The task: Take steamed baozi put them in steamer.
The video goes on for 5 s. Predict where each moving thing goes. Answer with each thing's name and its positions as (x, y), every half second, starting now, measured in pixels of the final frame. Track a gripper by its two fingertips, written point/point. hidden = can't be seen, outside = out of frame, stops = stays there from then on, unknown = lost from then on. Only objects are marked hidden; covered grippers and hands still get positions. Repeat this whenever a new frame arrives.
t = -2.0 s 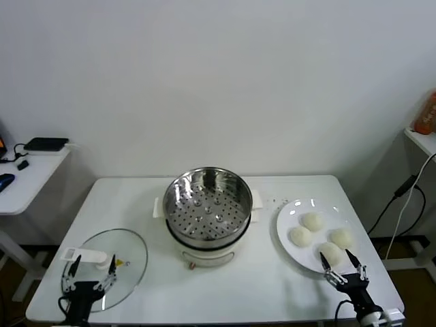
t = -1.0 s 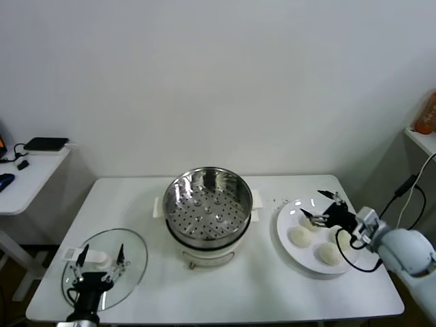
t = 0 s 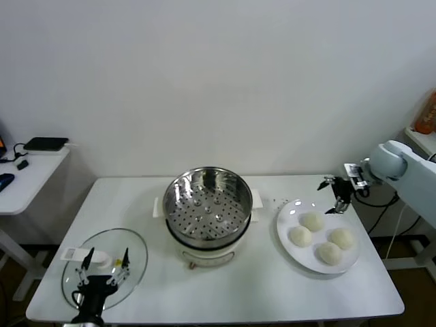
white steamed baozi: (313, 221) (313, 221) (313, 221) (313, 221) (312, 221) (304, 204) (295, 183) (253, 151) (214, 163) (207, 178) (208, 182)
robot's left gripper: (94, 244)/(127, 244) (91, 245)/(124, 244) (90, 247)/(123, 246) (90, 248)/(123, 248) (90, 250)/(123, 249) (89, 251)/(122, 250) (88, 249)/(122, 249) (87, 248)/(121, 248) (87, 247)/(121, 248) (86, 251)/(119, 251) (84, 251)/(118, 251)
robot's right gripper: (319, 191)/(327, 214) (313, 200)/(323, 221) (311, 208)/(321, 228) (309, 209)/(319, 229) (310, 211)/(318, 229) (308, 202)/(317, 219) (280, 164)/(293, 181) (232, 142)/(251, 156) (200, 161)/(222, 168) (197, 175)/(219, 180) (201, 182)/(221, 187)

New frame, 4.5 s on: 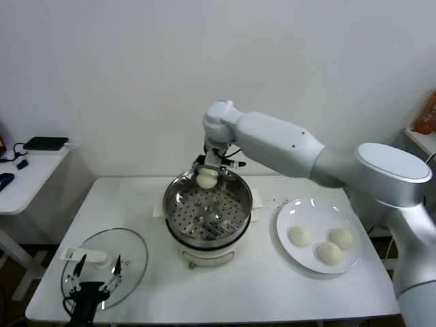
white steamed baozi: (207, 178) (208, 182) (209, 186) stops
robot's left gripper: (86, 251)/(119, 251) (84, 251)/(118, 251) (83, 253)/(117, 252) (82, 253)/(116, 253) (83, 248)/(118, 248) (90, 241)/(124, 241) (93, 242)/(127, 243) (90, 248)/(124, 249) stops
robot's right gripper: (197, 175)/(219, 180) (201, 182)/(221, 187) (199, 184)/(220, 189) (199, 180)/(223, 186) (218, 161)/(240, 176) (280, 168)/(292, 191) (309, 199)/(316, 223) (308, 217)/(314, 240) (301, 221)/(306, 243) (298, 222)/(303, 245) (298, 225)/(303, 245)

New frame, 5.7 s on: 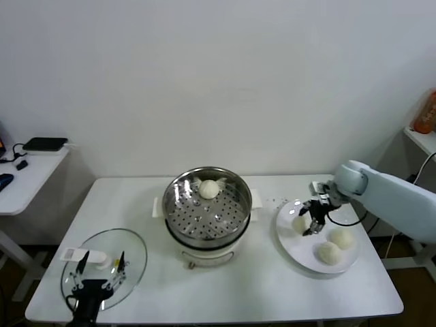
white steamed baozi: (302, 224) (274, 190) (242, 174) (205, 186) (187, 196) (184, 206) stops
robot's right gripper: (300, 213)/(304, 232) (278, 172)/(283, 191) (230, 158)/(234, 177) (194, 174)/(199, 192) (183, 191)/(188, 209) (182, 196)/(187, 215) (183, 195)/(188, 216) (207, 178)/(214, 200) (265, 175)/(276, 199) (310, 206)/(323, 230) (328, 228)/(342, 253)

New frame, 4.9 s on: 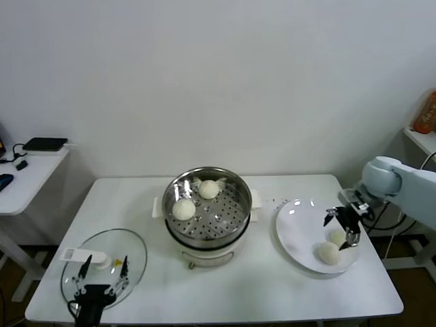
white steamed baozi: (330, 253) (330, 253) (330, 253) (329, 252) (329, 252) (316, 232) (295, 199) (254, 180) (233, 189) (217, 206) (207, 219)
robot's right gripper: (326, 225)/(340, 249) (329, 237)/(343, 260) (325, 239)/(339, 262) (323, 240)/(336, 263) (323, 241)/(335, 262) (319, 230)/(331, 250) (289, 190)/(305, 209) (243, 169)/(264, 185) (201, 183)/(225, 193) (193, 203)/(218, 207) (197, 218)/(221, 219)

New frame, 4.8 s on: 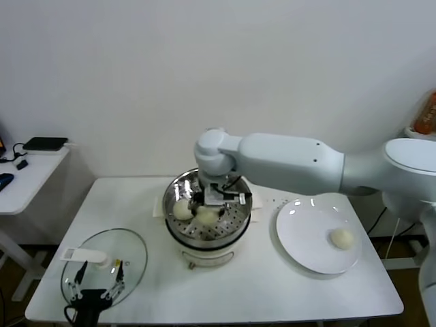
white steamed baozi: (207, 215) (206, 224) (205, 229) stops
robot's left gripper: (87, 257)/(122, 256) (88, 258)/(123, 258) (88, 259)/(122, 258) (88, 259)/(122, 258) (90, 258)/(124, 257) (95, 250)/(129, 251) (102, 241)/(136, 243) (98, 244)/(132, 246) (97, 248)/(131, 250) (97, 251)/(130, 254) (97, 253)/(131, 255)
robot's right gripper: (195, 213)/(220, 214) (196, 225)/(220, 225) (193, 228)/(218, 228) (190, 228)/(218, 227) (198, 209)/(226, 210) (235, 170)/(259, 185) (305, 171)/(317, 194) (340, 197)/(349, 220) (347, 219)/(356, 243) (340, 225)/(349, 248) (339, 226)/(347, 247)

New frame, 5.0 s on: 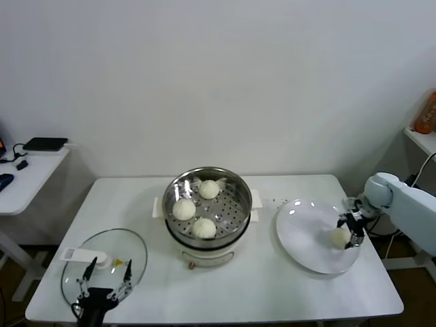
white steamed baozi: (341, 238) (339, 234) (317, 204) (270, 166) (223, 170) (229, 191) (233, 203) (235, 207) (235, 209) stops
robot's left gripper: (97, 253)/(131, 255) (96, 255)/(130, 257) (98, 254)/(132, 256) (97, 252)/(131, 254) (93, 252)/(128, 253) (93, 253)/(127, 254) (94, 254)/(128, 254) (93, 254)/(128, 255) (93, 254)/(128, 255) (95, 251)/(129, 252) (104, 247)/(138, 249)
robot's right gripper: (339, 226)/(347, 247) (338, 226)/(344, 243) (316, 197)/(321, 214) (272, 159)/(275, 176) (225, 162)/(229, 179) (224, 185)/(229, 202) (233, 195)/(239, 212) (233, 194)/(240, 216) (230, 185)/(236, 207) (232, 161)/(235, 184) (244, 137)/(238, 162)

